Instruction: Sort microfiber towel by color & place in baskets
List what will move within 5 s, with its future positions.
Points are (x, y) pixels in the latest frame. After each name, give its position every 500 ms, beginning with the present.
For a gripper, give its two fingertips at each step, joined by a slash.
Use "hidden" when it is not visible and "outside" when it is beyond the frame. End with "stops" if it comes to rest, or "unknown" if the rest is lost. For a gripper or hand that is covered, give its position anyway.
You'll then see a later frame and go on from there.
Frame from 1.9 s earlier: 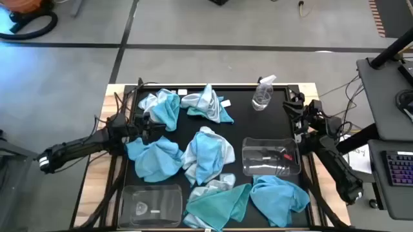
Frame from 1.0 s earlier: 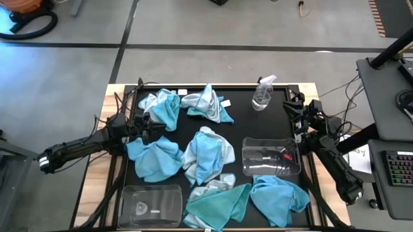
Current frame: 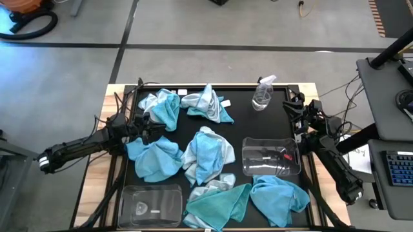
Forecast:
left gripper: (166, 126)/(166, 127) (166, 126)/(166, 127) (166, 126)/(166, 127) (166, 126)/(166, 127) (166, 126)/(166, 127) (166, 125)/(166, 127) (166, 124)/(166, 126) (164, 117)/(163, 121) (156, 104)/(154, 127) stops

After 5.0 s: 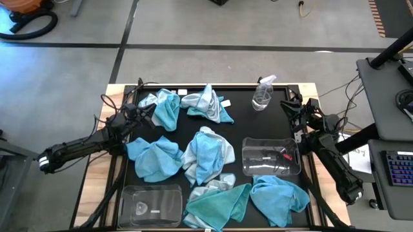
left gripper: (156, 104)/(154, 127) (157, 105)/(155, 127) (158, 106)/(156, 127) (159, 107)/(157, 127) (160, 110)/(157, 127) (159, 100)/(158, 123) (159, 94)/(160, 119) (163, 92)/(164, 117) (166, 90)/(167, 115) (168, 88)/(169, 114) (171, 89)/(171, 114)
right gripper: (280, 102)/(289, 89) (280, 102)/(289, 89) (280, 102)/(289, 89) (280, 102)/(289, 89) (283, 97)/(288, 88) (284, 95)/(287, 88) (284, 93)/(286, 88) stops

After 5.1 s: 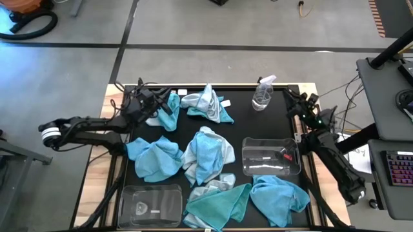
teal microfiber towel: (167, 111) (167, 111) (167, 111) (167, 111) (167, 112) (168, 113) (170, 111) (176, 103) (179, 125) (175, 156) (164, 192)
left gripper: (171, 89)/(171, 114) (173, 90)/(172, 113) (171, 102)/(165, 114) (173, 108)/(163, 119) (175, 112)/(165, 121) (175, 118)/(168, 123) (172, 117)/(170, 118) (173, 106)/(171, 108) (172, 125)/(171, 127) (167, 156)/(166, 158) (155, 192)/(153, 194)
right gripper: (283, 91)/(286, 88) (278, 91)/(282, 88) (275, 94)/(277, 92) (274, 95)/(277, 92) (274, 95)/(277, 92) (274, 95)/(277, 92) (274, 95)/(277, 92) (274, 95)/(277, 92) (274, 95)/(277, 92) (274, 97)/(277, 94) (275, 99)/(277, 96)

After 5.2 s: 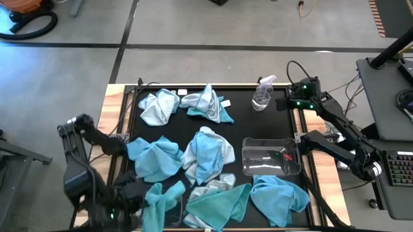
teal microfiber towel: (159, 205) (153, 207) (150, 206) (151, 207) stops
left gripper: (149, 204)/(147, 206) (145, 213)/(143, 215) (142, 216)/(138, 222) (145, 211)/(139, 227) (150, 200)/(143, 220) (160, 178)/(151, 199) (168, 158)/(159, 178) (169, 142)/(161, 158) (171, 127)/(163, 137) (169, 118)/(160, 127) (166, 115)/(157, 123)

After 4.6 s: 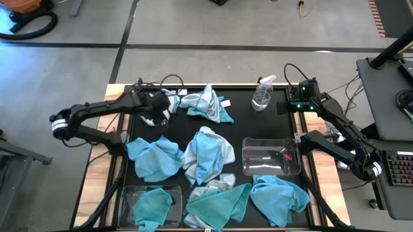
pale blue microfiber towel: (158, 107) (158, 107) (158, 108) (159, 109) (159, 110) (163, 109) (168, 108) (179, 108) (205, 119) (213, 126) (219, 132)
left gripper: (168, 117)/(159, 126) (165, 114)/(157, 122) (165, 114)/(158, 120) (165, 114)/(159, 119) (165, 113)/(161, 117) (169, 105)/(165, 108) (172, 97)/(170, 99) (179, 92)/(177, 94) (203, 103)/(201, 105) (205, 105)/(200, 113) (205, 107)/(196, 118)

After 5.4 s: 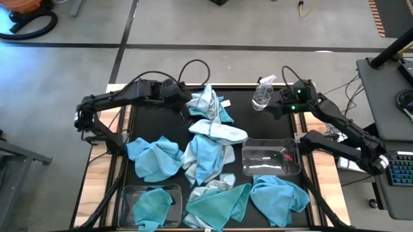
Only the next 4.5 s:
left gripper: (193, 107)/(187, 118) (171, 111)/(168, 121) (164, 111)/(161, 121) (157, 110)/(154, 121) (157, 100)/(156, 111) (158, 94)/(157, 105) (160, 95)/(158, 105) stops
right gripper: (263, 110)/(269, 98) (252, 119)/(256, 106) (242, 117)/(245, 104) (232, 115)/(235, 101) (229, 113)/(231, 99) (227, 115)/(228, 102) (224, 129)/(226, 116) (223, 137)/(225, 124) (224, 137)/(226, 131) (225, 137)/(226, 134)

